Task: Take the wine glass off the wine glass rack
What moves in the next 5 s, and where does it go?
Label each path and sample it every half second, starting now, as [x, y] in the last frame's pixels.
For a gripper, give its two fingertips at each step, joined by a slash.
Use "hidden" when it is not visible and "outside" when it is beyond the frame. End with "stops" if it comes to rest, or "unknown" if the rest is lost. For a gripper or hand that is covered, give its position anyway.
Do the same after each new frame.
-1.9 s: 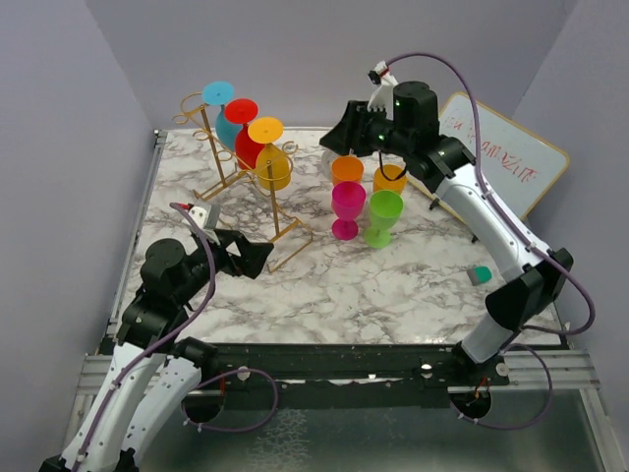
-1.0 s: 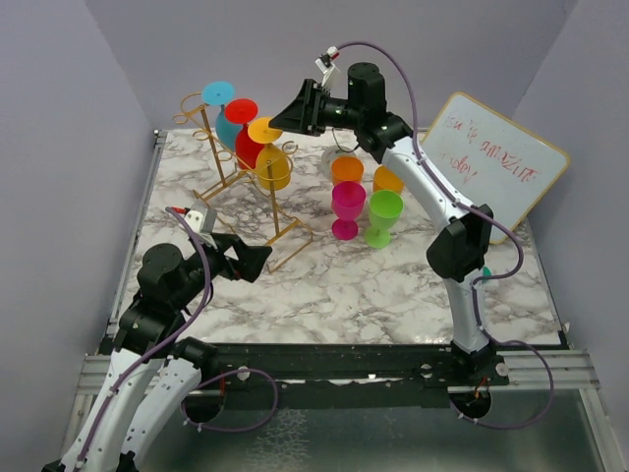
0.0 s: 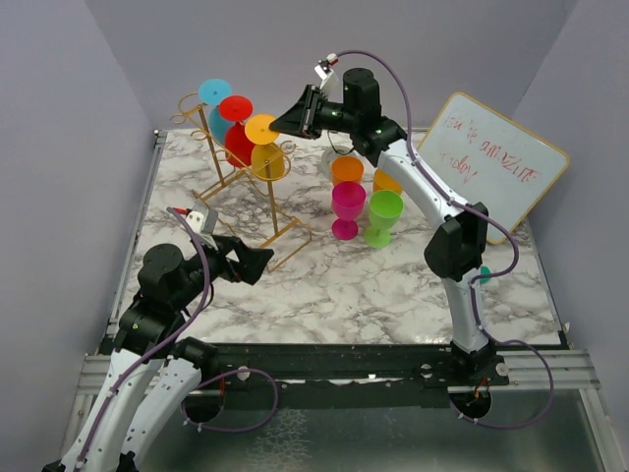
yellow wine glass: [265, 148] [267, 144] [269, 139] [272, 134] [280, 130] [304, 122] [348, 131] [345, 174] [332, 199] [317, 220] [311, 229]
robot's left gripper: [243, 239]/[273, 250] [245, 241]/[274, 251] [248, 243]/[277, 253] [248, 243]/[277, 253] [248, 244]/[277, 253] [248, 242]/[277, 252] [254, 235]/[281, 246] [266, 225]/[288, 239] [282, 224]/[295, 238] [296, 232]/[303, 241] [299, 237]/[303, 242]
robot's right gripper: [270, 128]/[271, 129] [270, 122]/[270, 122] [273, 119]/[273, 119] [280, 115]/[280, 115] [286, 109]/[286, 109] [309, 100]/[309, 100] [361, 128]/[361, 128] [357, 184]/[357, 184] [345, 213]/[345, 213] [328, 227]/[328, 227] [323, 232]/[323, 232]

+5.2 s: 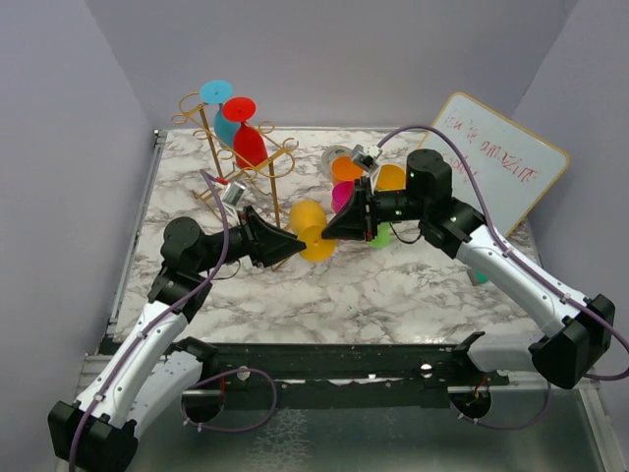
yellow wine glass: [312, 229] [311, 230] [311, 229] [310, 236] [310, 243] [311, 247] [313, 246] [320, 247] stops
robot's left gripper: [303, 238]/[306, 242] [311, 248]/[313, 250] [309, 253]/[309, 253] [304, 269]/[304, 269] [297, 289]/[297, 289] [296, 297]/[296, 297] [298, 296]/[298, 296] [301, 296]/[301, 296] [300, 298]/[300, 298] [300, 299]/[300, 299] [299, 281]/[300, 302]
robot's right gripper: [322, 233]/[322, 233] [320, 233]/[320, 233] [322, 235]/[323, 228] [334, 205]/[348, 192] [332, 197]/[350, 188] [337, 206]/[336, 202] [332, 221]/[326, 219] [331, 222]/[328, 221] [330, 226]/[327, 224] stops

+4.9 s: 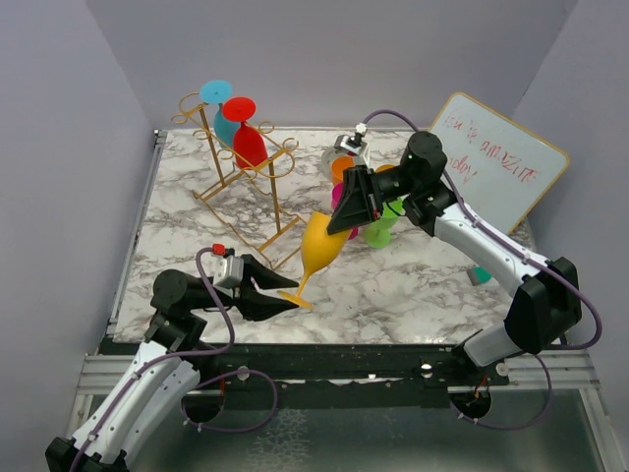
yellow wine glass: [319, 250] [325, 256] [354, 258] [404, 241] [430, 219] [424, 201] [422, 193] stops
robot's left gripper: [300, 285]/[300, 302] [298, 274]/[300, 307] [301, 261]/[305, 301] [298, 260]/[303, 301] [291, 250]/[304, 285] [270, 240]/[292, 266] [254, 237]/[281, 259] [250, 237]/[278, 257] [248, 236]/[276, 253] [243, 236]/[273, 247] [238, 218]/[270, 234]
robot's right gripper: [328, 229]/[327, 229] [326, 230]/[325, 230] [347, 249]/[348, 248] [393, 233]/[394, 233] [431, 213]/[432, 213] [417, 186]/[418, 186] [413, 179]/[414, 180] [410, 182]/[414, 182] [406, 164]/[421, 166] [381, 135]/[396, 136] [310, 146]/[325, 143]

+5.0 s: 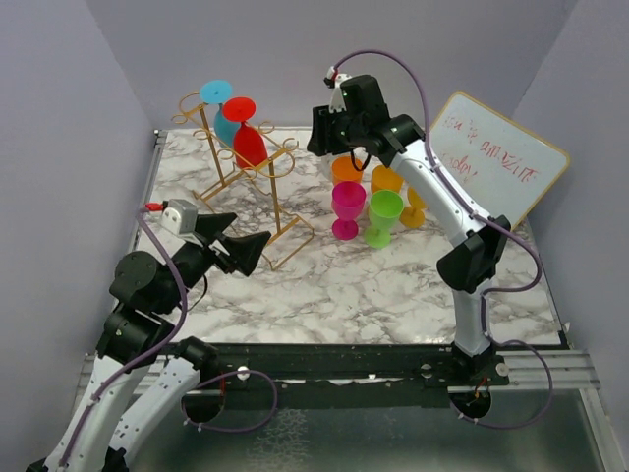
red wine glass: [247, 134] [245, 135] [245, 135] [243, 142] [241, 151] [237, 156] stops
gold wire glass rack: [247, 185] [243, 186] [243, 186] [237, 191] [230, 197] [225, 201] stops
blue wine glass: [224, 115] [221, 116] [221, 116] [223, 122] [225, 129] [225, 133] stops
robot's left gripper: [237, 214]/[269, 230] [219, 201]/[257, 210] [203, 189]/[244, 190] [190, 163]/[235, 158] [185, 129]/[231, 123] [177, 130]/[211, 118] [194, 119]/[220, 111] [203, 129]/[226, 120] stops
robot's right gripper: [307, 149]/[323, 145] [288, 186]/[302, 184] [277, 192]/[289, 191] [263, 207]/[274, 206] [248, 228]/[259, 225] [231, 247]/[242, 243] [230, 250]/[240, 245] [223, 256]/[233, 250] [229, 262]/[243, 255] [247, 248]/[263, 240] [270, 175]/[291, 170]

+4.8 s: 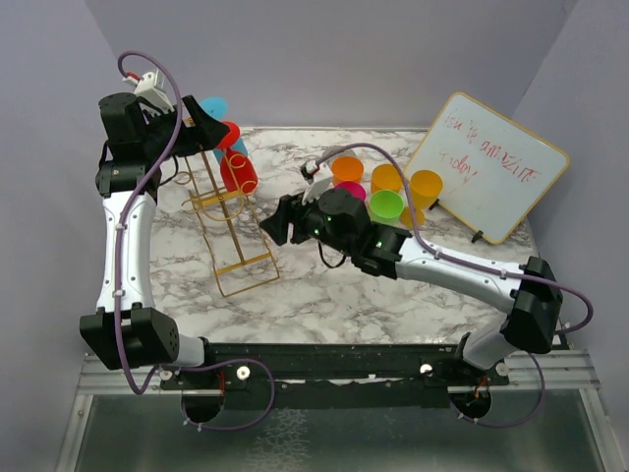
red wine glass: [235, 159] [237, 158] [236, 158] [236, 158] [234, 145] [241, 142] [247, 139] [265, 141] [294, 155] [321, 177] [317, 190]
robot's left gripper: [201, 132]/[226, 126] [199, 123]/[227, 118] [177, 130]/[212, 130] [191, 158]/[223, 156] [198, 160]/[228, 159] [201, 161]/[230, 160] [212, 163]/[238, 164] [230, 162]/[250, 165] [259, 162]/[278, 167] [281, 178]/[296, 186] [299, 204]/[307, 215]
robot's right gripper: [263, 220]/[283, 212] [258, 151]/[277, 148] [238, 140]/[257, 140] [233, 133]/[244, 135] [233, 131]/[235, 131] [243, 128]/[243, 128] [249, 119]/[250, 119] [271, 126]/[271, 126] [302, 139]/[302, 139] [331, 181]/[331, 181] [330, 204]/[330, 204]

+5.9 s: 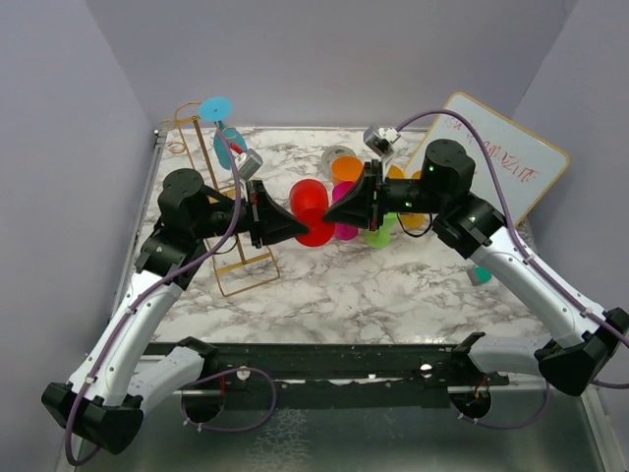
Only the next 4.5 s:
red wine glass: [312, 211] [331, 230] [353, 251] [353, 248] [351, 241] [351, 241] [353, 244] [351, 246] stops
robot's left gripper: [310, 228]/[310, 228] [329, 251]/[329, 251] [349, 292]/[349, 292] [330, 303]/[330, 303] [332, 296]/[332, 296] [330, 291]/[330, 291] [324, 294]/[324, 294] [322, 293]/[322, 294] [318, 279]/[317, 300] [316, 271]/[316, 304]
robot's right gripper: [323, 214]/[323, 214] [334, 202]/[346, 185] [366, 171]/[380, 166] [364, 197]/[365, 195] [366, 203]/[363, 202] [357, 215]/[355, 214] [354, 223]/[353, 223] [352, 226]/[352, 226] [350, 229]/[350, 228] [365, 233]/[366, 233]

